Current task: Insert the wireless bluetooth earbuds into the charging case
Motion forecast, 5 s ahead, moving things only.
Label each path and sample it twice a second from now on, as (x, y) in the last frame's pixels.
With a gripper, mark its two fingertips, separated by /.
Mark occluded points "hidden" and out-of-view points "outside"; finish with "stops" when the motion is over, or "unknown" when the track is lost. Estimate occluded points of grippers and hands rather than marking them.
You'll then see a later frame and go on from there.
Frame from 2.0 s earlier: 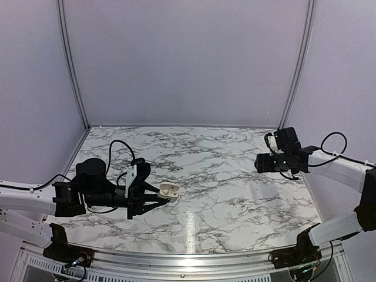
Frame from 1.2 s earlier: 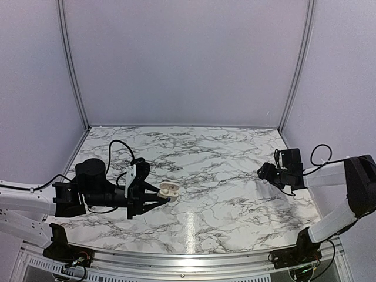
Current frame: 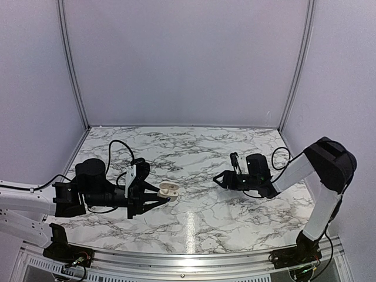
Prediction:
robot's right gripper: (214, 180)/(223, 182) (196, 192)/(204, 191) (207, 197)/(215, 192) (210, 200)/(218, 193) (205, 205)/(213, 197) (211, 198)/(219, 192) (217, 184)/(225, 181) (208, 198)/(214, 196) (204, 192)/(208, 191) (200, 186)/(205, 184) (200, 183)/(205, 180)

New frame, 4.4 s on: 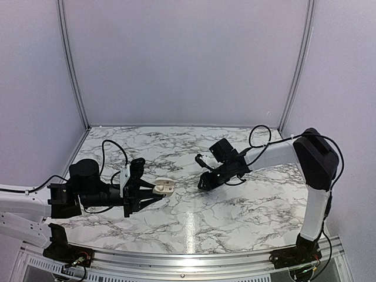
white earbud charging case: (164, 187) (164, 187) (164, 187) (164, 187) (164, 187) (164, 187) (163, 186) (161, 183) (159, 180) (154, 173) (151, 166)
robot's left gripper: (160, 190)/(161, 197) (160, 190)/(161, 197) (160, 190)/(161, 197) (160, 190)/(161, 197) (160, 190)/(161, 197) (160, 190)/(161, 197) (160, 190)/(161, 197) (160, 190)/(161, 197) (157, 185)/(159, 191) (150, 177)/(153, 184) (148, 169)/(151, 176)
robot's right gripper: (200, 187)/(204, 185) (201, 183)/(206, 180) (197, 182)/(201, 179) (197, 186)/(200, 184) (200, 217)/(202, 214) (205, 223)/(208, 217) (204, 223)/(207, 216) (204, 222)/(206, 218) (201, 200)/(203, 197) (194, 135)/(197, 132) (171, 141)/(174, 136)

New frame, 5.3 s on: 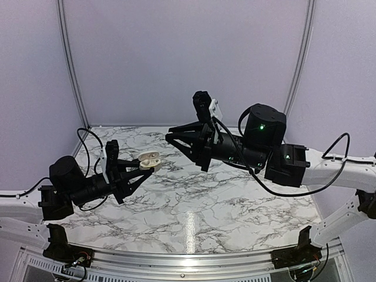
white earbud charging case: (150, 162) (150, 157) (149, 155) (149, 155) (148, 154) (147, 153) (147, 153) (149, 155) (154, 160) (157, 161) (158, 162)
white earbud: (167, 133) (158, 146) (154, 146) (153, 147) (153, 148) (152, 149) (152, 150) (155, 152) (160, 158) (162, 159) hidden
robot's left gripper: (147, 165)/(150, 172) (147, 162)/(151, 167) (147, 159)/(150, 165) (147, 159)/(150, 164) (146, 159)/(150, 164) (146, 158)/(149, 163) (145, 156)/(148, 162) (147, 160)/(150, 165) (152, 164)/(155, 170) (155, 165)/(158, 171) (156, 166)/(158, 172)
robot's right gripper: (166, 137)/(169, 132) (158, 148)/(161, 143) (154, 147)/(157, 143) (152, 148)/(156, 144) (151, 150)/(155, 146) (150, 153)/(155, 146) (148, 155)/(158, 141) (165, 143)/(175, 125) (162, 165)/(170, 143) (159, 162)/(168, 142) (156, 163)/(166, 144)

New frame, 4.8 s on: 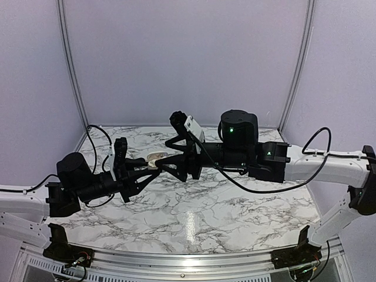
white earbud charging case: (158, 162) (158, 162) (158, 162) (157, 161) (158, 163) (159, 164) (160, 166) (162, 169) (159, 164) (151, 153) (146, 166)
robot's left gripper: (156, 166)/(158, 172) (156, 166)/(158, 172) (156, 166)/(158, 172) (155, 165)/(158, 171) (156, 166)/(158, 172) (156, 168)/(159, 174) (158, 170)/(159, 176) (159, 170)/(161, 177) (160, 170)/(161, 176) (147, 158)/(150, 159) (145, 171)/(149, 170)
robot's right gripper: (157, 162)/(167, 144) (160, 161)/(169, 142) (162, 158)/(174, 140) (159, 157)/(172, 139) (163, 157)/(172, 137) (162, 163)/(171, 145) (162, 176)/(166, 154) (163, 179)/(163, 160) (164, 181)/(165, 162) (181, 160)/(188, 139) (193, 151)/(204, 135)

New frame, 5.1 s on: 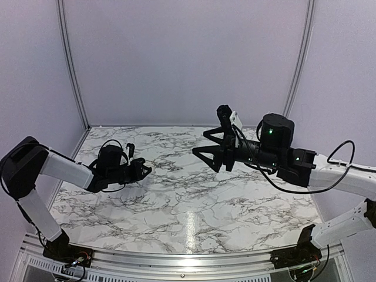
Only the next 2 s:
robot's left gripper: (145, 172)/(149, 170) (144, 176)/(148, 174) (131, 177)/(146, 168) (109, 150)/(127, 143) (90, 148)/(110, 141)
robot's right gripper: (194, 150)/(204, 134) (195, 149)/(206, 134) (195, 149)/(208, 133) (211, 141)/(227, 136) (247, 146)/(264, 149)

